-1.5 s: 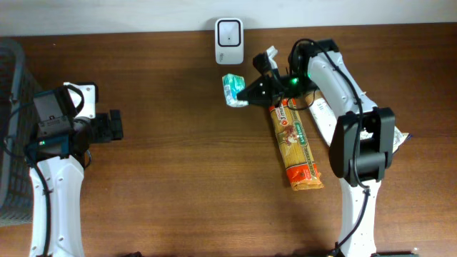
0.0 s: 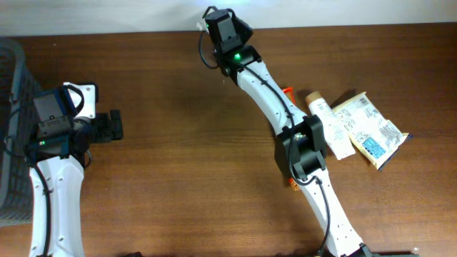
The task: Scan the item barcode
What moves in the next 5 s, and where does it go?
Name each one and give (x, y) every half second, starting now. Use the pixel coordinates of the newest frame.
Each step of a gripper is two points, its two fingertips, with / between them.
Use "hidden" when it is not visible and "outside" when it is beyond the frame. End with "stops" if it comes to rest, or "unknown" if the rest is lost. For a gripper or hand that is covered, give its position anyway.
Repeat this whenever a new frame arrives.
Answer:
small teal tissue pack: hidden hidden hidden (268, 119) (292, 120) (296, 122) stops
robot's right gripper: (237, 26)/(237, 26) (237, 30)/(237, 30) (236, 44)/(236, 44) (270, 120)/(271, 120) (288, 126)/(306, 124) (287, 68)/(326, 59) (321, 66)/(373, 53) (341, 99)/(398, 85) (340, 121)/(391, 112) (318, 155)/(357, 148) (317, 157)/(356, 151)

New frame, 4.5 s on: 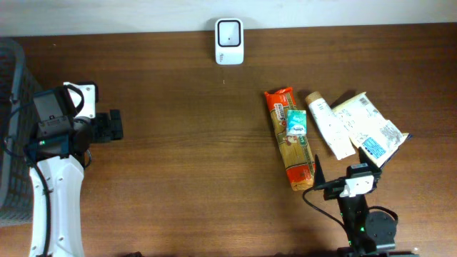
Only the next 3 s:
robot's left gripper: (77, 121)/(116, 118) (77, 121)/(116, 118) (78, 119)/(118, 117) (114, 147)/(156, 152) (118, 160)/(158, 165) stops

